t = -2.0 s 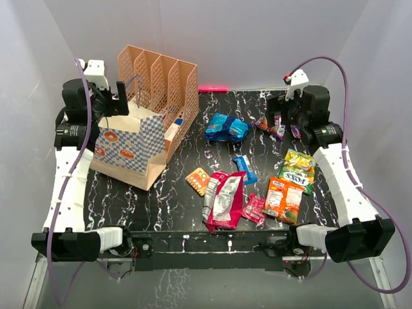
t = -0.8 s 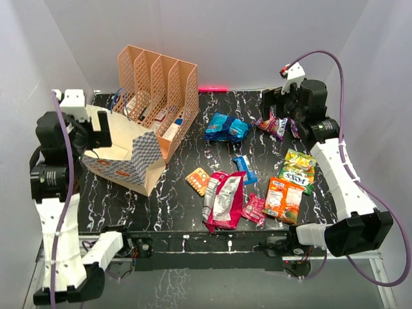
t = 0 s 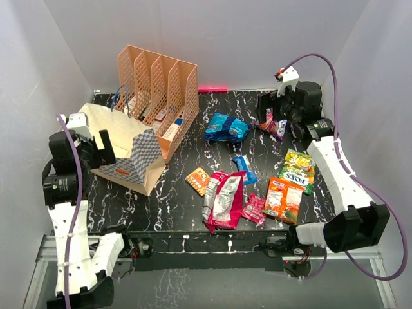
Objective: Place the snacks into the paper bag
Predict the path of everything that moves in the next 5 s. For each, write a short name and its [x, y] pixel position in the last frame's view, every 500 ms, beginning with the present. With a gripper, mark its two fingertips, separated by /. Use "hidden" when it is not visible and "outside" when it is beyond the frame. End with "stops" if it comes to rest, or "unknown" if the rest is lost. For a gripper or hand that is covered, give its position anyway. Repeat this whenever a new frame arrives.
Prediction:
blue checkered paper bag: [124, 149] [124, 149] [125, 149] [125, 151] [124, 152] [126, 151] [131, 146] [136, 141] [141, 136] [148, 135] [153, 134]
peach plastic file organizer: [158, 102] [158, 102] [158, 102] [158, 102] [158, 102] [158, 100] [156, 96] [155, 91] [154, 88] stops
robot's left gripper: [83, 154]/[111, 149] [95, 151]/[111, 145] [102, 152]/[105, 152] [105, 154]/[107, 154] [109, 155]/[110, 155] [107, 155]/[108, 155] [108, 152]/[109, 152] [120, 141]/[121, 140] [135, 137]/[137, 136] [149, 136]/[151, 135] [152, 139]/[161, 136]
robot's right gripper: [255, 109]/[278, 102] [253, 116]/[274, 109] [251, 118]/[272, 110] [249, 120]/[269, 112] [213, 139]/[229, 125] [167, 155]/[180, 141] [168, 141]/[183, 130] [183, 124]/[198, 114] [187, 114]/[202, 102] [208, 115]/[224, 103] [220, 113]/[238, 102]

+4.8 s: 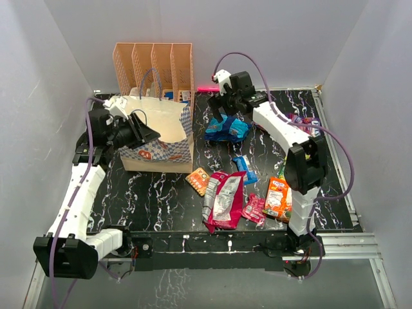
large blue snack bag: [227, 128] [227, 128] [227, 128] [227, 128] [227, 128] [227, 128] [227, 128] [227, 128] [224, 128] [226, 124] [227, 107]
robot's left gripper: [156, 136]/[160, 134] [136, 138]/[156, 139] [113, 136]/[138, 146] [102, 87]/[129, 96] [107, 81]/[133, 88] [104, 78]/[131, 85] [104, 77]/[131, 83] [104, 78]/[130, 85] [105, 80]/[131, 87] [117, 76]/[142, 86] [164, 66]/[183, 81]
robot's right gripper: [215, 116]/[232, 104] [227, 113]/[246, 101] [237, 118]/[257, 106] [270, 119]/[293, 113] [265, 131]/[286, 123] [275, 135]/[296, 128] [236, 144]/[249, 133] [232, 143]/[244, 131] [232, 138]/[238, 131] [236, 126]/[237, 125] [238, 99]/[239, 98]

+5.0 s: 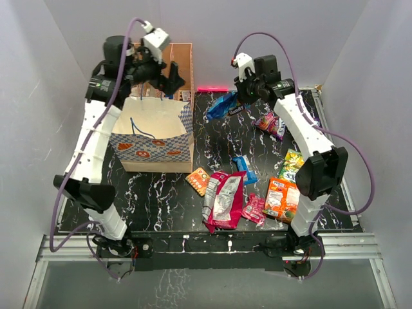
large blue snack bag: [227, 106] [228, 103] [227, 108] [227, 109] [222, 101] [216, 92] [179, 94] [151, 103] [146, 112] [151, 121] [151, 126]
robot's left gripper: [168, 66]/[186, 82] [215, 95]/[227, 117] [220, 104]/[228, 119] [221, 109]/[222, 111] [219, 105]/[221, 107] [205, 86]/[206, 88] [158, 86]/[159, 89] [126, 97]/[128, 99] [138, 105]/[139, 106] [141, 114]/[142, 115] [145, 126]/[146, 127]
robot's right gripper: [238, 98]/[239, 97] [237, 93]/[239, 92] [236, 101]/[237, 100] [236, 104]/[237, 103] [239, 98]/[255, 86] [257, 91]/[277, 76] [258, 93]/[278, 79] [257, 93]/[277, 80] [256, 97]/[275, 85] [246, 121]/[262, 109] [236, 145]/[249, 131]

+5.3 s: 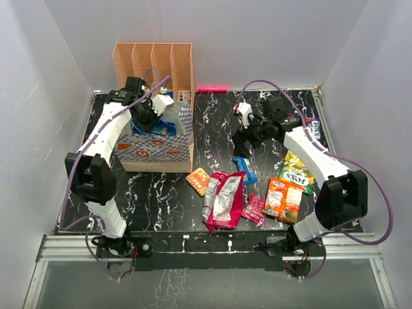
blue checkered paper bag: [152, 135] [152, 135] [152, 139] [151, 143] [152, 145] [152, 147] [152, 148] [153, 148] [151, 149] [146, 151] [145, 151]
large blue snack bag: [153, 131] [153, 133] [151, 133] [151, 133] [152, 135] [153, 137] [155, 137] [157, 133] [151, 142] [138, 155] [138, 156]
robot's left gripper: [149, 131]/[150, 132] [148, 132]/[151, 135] [142, 121]/[149, 129] [135, 102]/[149, 115] [134, 92]/[149, 108] [139, 112]/[155, 128] [143, 111]/[163, 124] [144, 99]/[163, 114] [146, 100]/[161, 119] [145, 92]/[163, 111] [143, 79]/[162, 100]
robot's right gripper: [233, 154]/[244, 139] [233, 172]/[242, 157] [235, 181]/[245, 168] [235, 179]/[238, 175] [234, 172]/[235, 172] [234, 173]/[234, 172] [234, 173]/[234, 173] [233, 170]/[234, 168] [227, 164]/[233, 153] [226, 164]/[232, 152] [234, 168]/[244, 157]

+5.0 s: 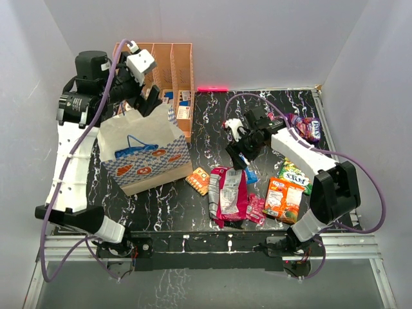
large red and silver snack bag: [228, 194] [229, 194] [227, 160] [226, 136] [227, 140] [227, 144] [226, 143] [225, 126] [225, 104] [221, 85] [185, 96]
robot's left gripper: [144, 79]/[163, 101] [152, 84]/[168, 105] [166, 92]/[178, 114] [201, 98]/[206, 123] [211, 109]/[213, 131] [214, 119]/[214, 129] [214, 123]/[214, 125] [217, 115]/[217, 116] [220, 97]/[220, 98] [210, 69]/[210, 71] [170, 58]/[171, 59]
robot's right gripper: [234, 169]/[244, 158] [236, 172]/[237, 171] [227, 141]/[228, 140] [230, 118]/[230, 117] [229, 124]/[229, 123] [230, 129]/[230, 127] [231, 128]/[231, 127] [235, 124]/[237, 118] [247, 122]/[262, 100] [256, 116]/[274, 95] [255, 117]/[272, 96]

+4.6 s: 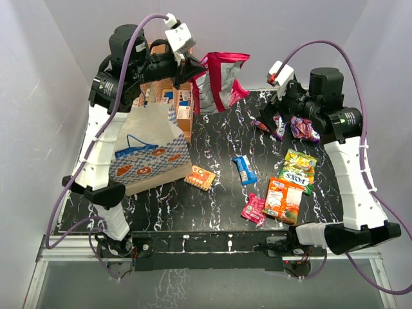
large red and silver snack bag: [219, 82] [178, 100] [141, 115] [142, 122] [150, 137] [155, 145] [156, 145] stops
robot's left gripper: [206, 67]/[207, 68] [159, 60]/[160, 62] [123, 93]/[124, 95] [132, 99]/[132, 100] [143, 128]/[143, 129] [140, 130]/[143, 137] [137, 123]/[145, 142] [144, 135]/[145, 137] [146, 132]/[146, 133] [145, 141]/[148, 145] [143, 128]/[153, 142]
robot's right gripper: [256, 117]/[274, 95] [255, 117]/[271, 97] [253, 118]/[269, 98] [252, 120]/[267, 100] [251, 120]/[267, 100] [251, 120]/[266, 101] [249, 122]/[264, 103] [249, 123]/[263, 104] stops

